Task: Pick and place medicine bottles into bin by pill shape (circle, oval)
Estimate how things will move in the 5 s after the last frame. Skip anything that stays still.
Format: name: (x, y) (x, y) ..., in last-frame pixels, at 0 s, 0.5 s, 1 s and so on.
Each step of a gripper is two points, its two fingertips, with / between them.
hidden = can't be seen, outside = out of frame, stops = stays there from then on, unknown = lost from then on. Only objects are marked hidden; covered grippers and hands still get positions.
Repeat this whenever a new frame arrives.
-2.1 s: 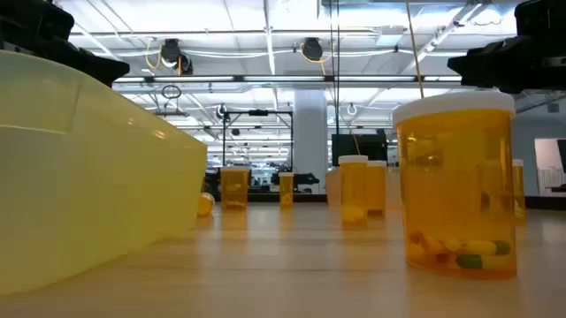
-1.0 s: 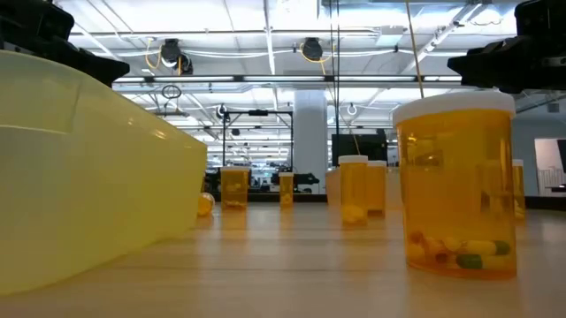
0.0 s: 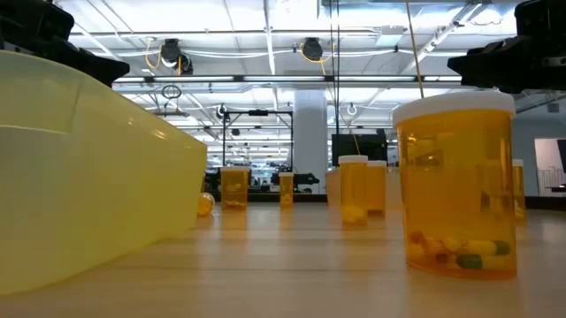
robot's left gripper: (127, 67)/(125, 66) (127, 67)/(125, 66) (127, 67)/(125, 66) (127, 67)/(125, 66) (127, 66)/(125, 66) (127, 68)/(125, 67) (128, 58)/(126, 57) outside outside (181, 9)/(180, 8) (184, 17)/(183, 15)
robot's right gripper: (452, 75)/(452, 75) (452, 75)/(452, 75) (452, 75)/(452, 75) (452, 75)/(452, 75) (452, 75)/(452, 75) (452, 75)/(452, 75) (452, 75)/(452, 75) (452, 68)/(452, 68) (452, 68)/(452, 68) (452, 26)/(452, 26) outside

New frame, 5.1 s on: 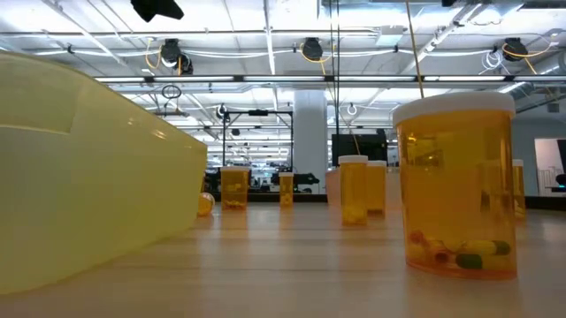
robot's left gripper: (183, 17)/(183, 15) (178, 26)/(178, 25) (182, 61)/(182, 60) (154, 95)/(149, 93) (160, 119)/(147, 116) (161, 138)/(145, 139) (148, 163)/(133, 172) (145, 170)/(131, 176) (143, 172)/(134, 175) stops
robot's right gripper: outside outside (388, 31)/(388, 31) (398, 62)/(398, 62) (403, 52)/(403, 52) stops

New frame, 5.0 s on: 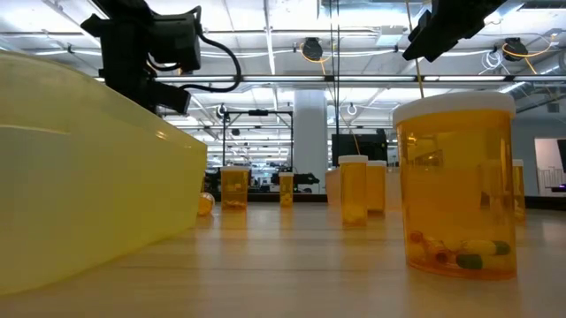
robot's left gripper: (139, 172)/(130, 175) (138, 145)/(127, 146) (140, 71)/(124, 58) (42, 12)/outside outside outside outside outside outside outside (56, 89)/(21, 76)

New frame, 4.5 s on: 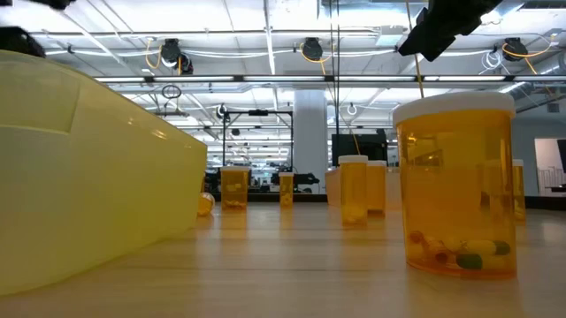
amber pill bottle with white cap: (373, 187) (373, 187) (373, 187) (373, 187) (373, 187) (373, 187) (373, 187) (365, 186) (342, 173) (329, 123) (321, 104)
robot's left gripper: outside (56, 89)/(21, 76) (109, 69)/(89, 61) (122, 58)/(105, 48) (128, 50)/(110, 37) (130, 49)/(113, 37) (130, 49)/(113, 37) (135, 46)/(118, 34) (229, 37)/(223, 22) (268, 38)/(269, 14) (298, 41)/(306, 23)
robot's right gripper: (402, 49)/(402, 49) (396, 53)/(396, 53) (374, 101)/(373, 106) (401, 154)/(393, 157) (402, 177)/(392, 179) (400, 202)/(390, 202) (385, 215)/(376, 214) (374, 208)/(368, 208) (355, 196)/(350, 196) (334, 135)/(332, 140) (312, 96)/(311, 102)

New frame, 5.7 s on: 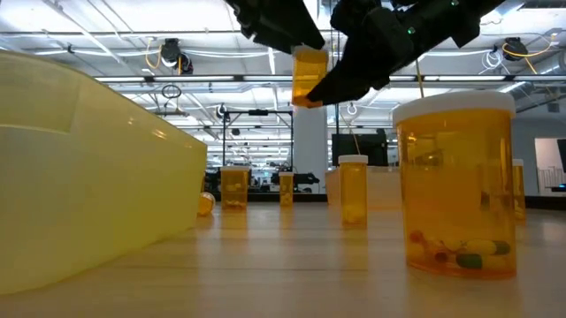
amber pill bottle with white cap: (310, 77) (310, 77) (310, 77) (306, 71) (269, 57) (198, 46) (130, 77) hidden hidden hidden hidden
robot's left gripper: (307, 56)/(323, 47) (306, 69)/(320, 60) (313, 71)/(321, 63) (314, 67)/(321, 58) (279, 53)/(285, 38) (214, 36)/(214, 17) (145, 66)/(133, 46) (100, 133)/(77, 124) (66, 162)/(37, 160) (64, 169)/(21, 169) (66, 121)/(11, 93)
robot's right gripper: (315, 98)/(314, 104) (315, 99)/(314, 105) (315, 98)/(313, 103) (317, 96)/(314, 104) (353, 86)/(339, 99) (379, 85)/(362, 99) (380, 86)/(364, 100) (376, 86)/(362, 100) (371, 79)/(358, 94) (370, 77)/(356, 92) (349, 74)/(343, 91)

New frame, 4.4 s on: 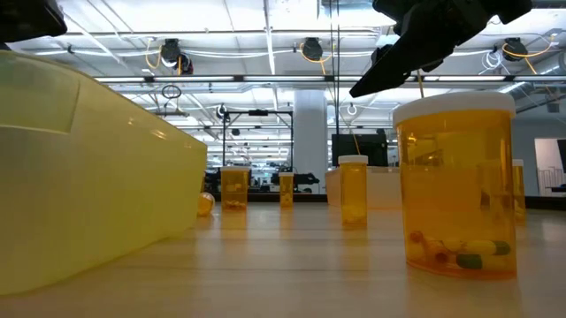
robot's left gripper: (64, 172)/(27, 173) (64, 135)/(10, 114) (98, 65)/(49, 23) (190, 88)/(181, 77) (219, 94)/(216, 86) (236, 119)/(232, 113) (235, 152)/(232, 152) (240, 169)/(239, 176) (237, 176)/(235, 182) (237, 176)/(235, 181) (226, 153)/(223, 155)
robot's right gripper: (370, 77)/(356, 92) (355, 72)/(348, 89) (344, 108)/(339, 118) (339, 109)/(335, 118) (350, 112)/(341, 123) (360, 123)/(349, 132) (364, 127)/(352, 135) stops

